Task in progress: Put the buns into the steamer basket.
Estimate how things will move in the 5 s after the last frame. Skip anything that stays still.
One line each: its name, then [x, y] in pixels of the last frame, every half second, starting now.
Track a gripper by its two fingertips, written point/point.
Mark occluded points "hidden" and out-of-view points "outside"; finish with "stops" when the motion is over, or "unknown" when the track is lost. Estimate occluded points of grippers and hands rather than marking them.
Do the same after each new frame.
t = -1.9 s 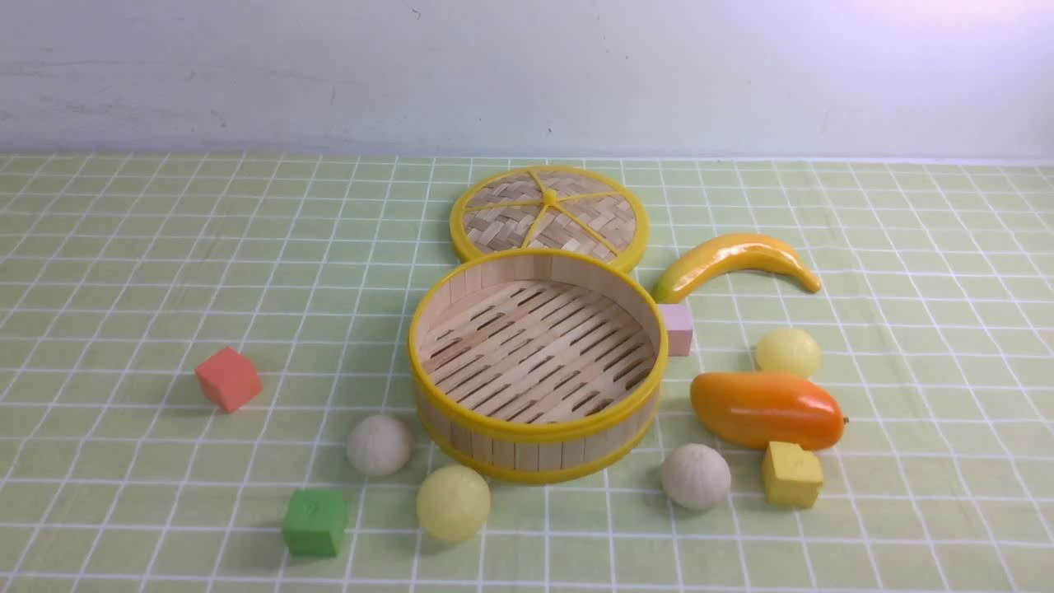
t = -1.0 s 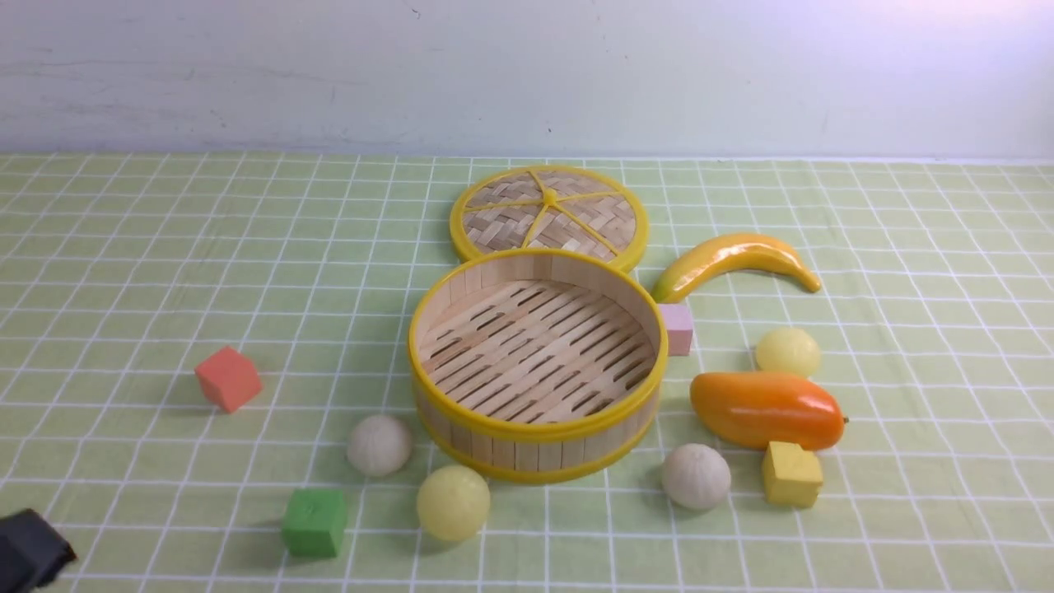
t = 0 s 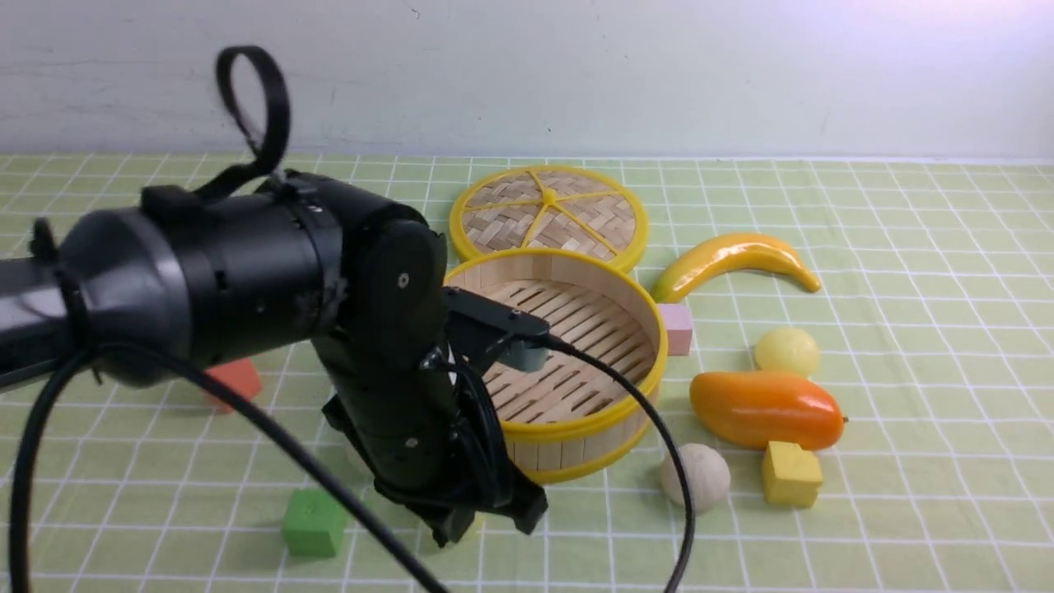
yellow bun: [453, 502] [453, 502] [446, 506] [455, 409] [511, 381] [483, 382] stops
robot's left gripper: [479, 531]/[481, 533] [464, 477]/[502, 492] [463, 486]/[482, 497] [472, 383]/[472, 383] [538, 358]/[538, 358] [488, 314]/[539, 329] [353, 450]/[354, 450] [360, 432]/[394, 446] [374, 425]/[411, 436] [381, 427]/[403, 434] [373, 408]/[404, 417]

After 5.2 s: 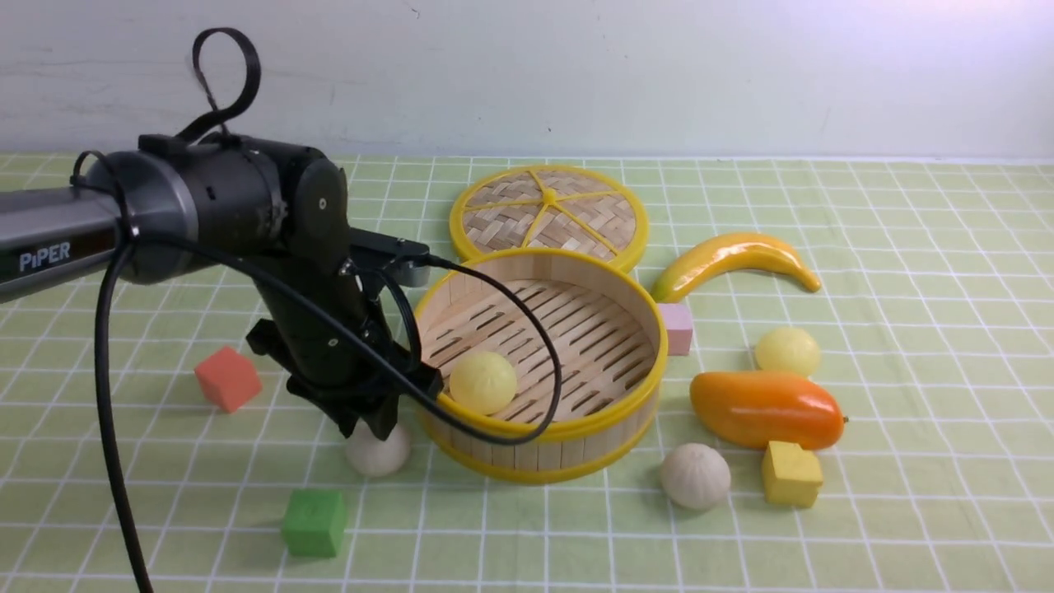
white bun: [379, 445] [379, 445] [412, 386] [462, 306] [468, 331] stops
robot's left gripper: [373, 420]/[404, 429] [385, 432]/[397, 435] [369, 360]/[369, 360] [478, 297]/[478, 297] [462, 317]/[507, 324] [422, 145]/[423, 145] [159, 455]/[159, 455] [91, 564]/[91, 564] [85, 556]/[85, 556] stops
robot's right gripper: outside outside outside outside outside outside outside outside [833, 467]/[860, 463] [673, 467]/[708, 454] [681, 465]/[715, 456]

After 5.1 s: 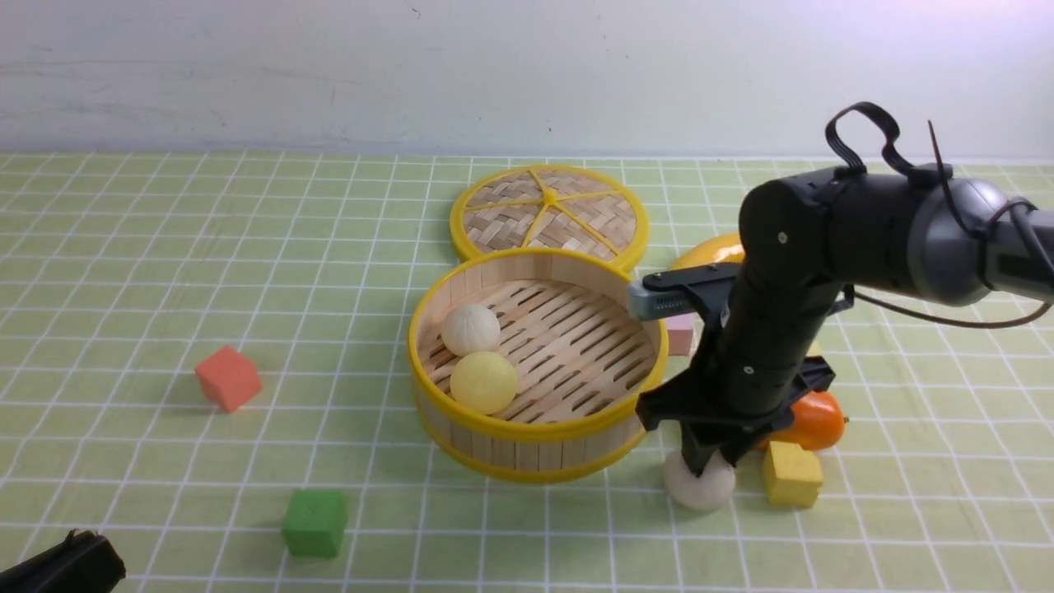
white bun: [700, 478] [696, 478] [671, 414] [618, 336] [588, 387] stops
yellow bun: [787, 354] [787, 354] [787, 354] [787, 354] [787, 354] [787, 354] [787, 354] [786, 354] [786, 354] [804, 301] [596, 296]
robot's right gripper: [683, 466]/[717, 457] [680, 466]/[702, 460] [698, 432]/[701, 431] [590, 339]/[595, 339] [557, 353]/[611, 349] [743, 285]/[792, 272] [784, 328]/[821, 328] [770, 335]/[807, 334] [771, 350]/[795, 349] [800, 291]/[802, 290] [598, 286]/[601, 286]

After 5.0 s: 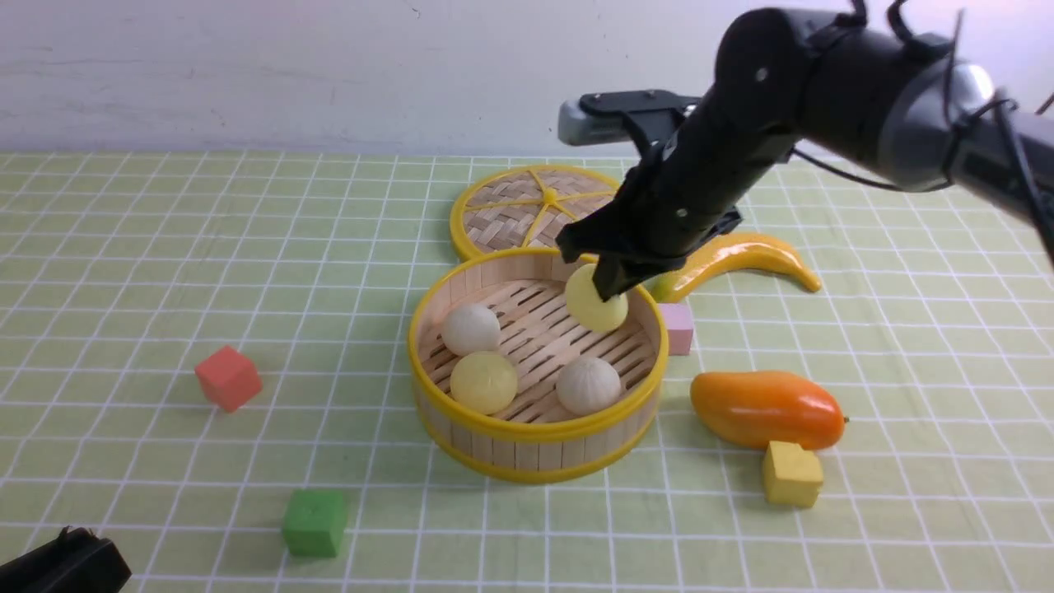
yellow bun: [596, 296] [567, 318] stops
robot's left gripper: [76, 552]/[93, 560] [76, 551]/[94, 560] [75, 551]/[94, 561] [75, 551]/[95, 561] [73, 550]/[96, 561] [73, 550]/[96, 562] [72, 550]/[97, 562] [63, 539]/[90, 552] outside outside outside
robot's right gripper: [598, 286]/[601, 286] [553, 313]/[581, 307] [665, 247]/[716, 235] [956, 398]/[956, 398] outside outside outside stops

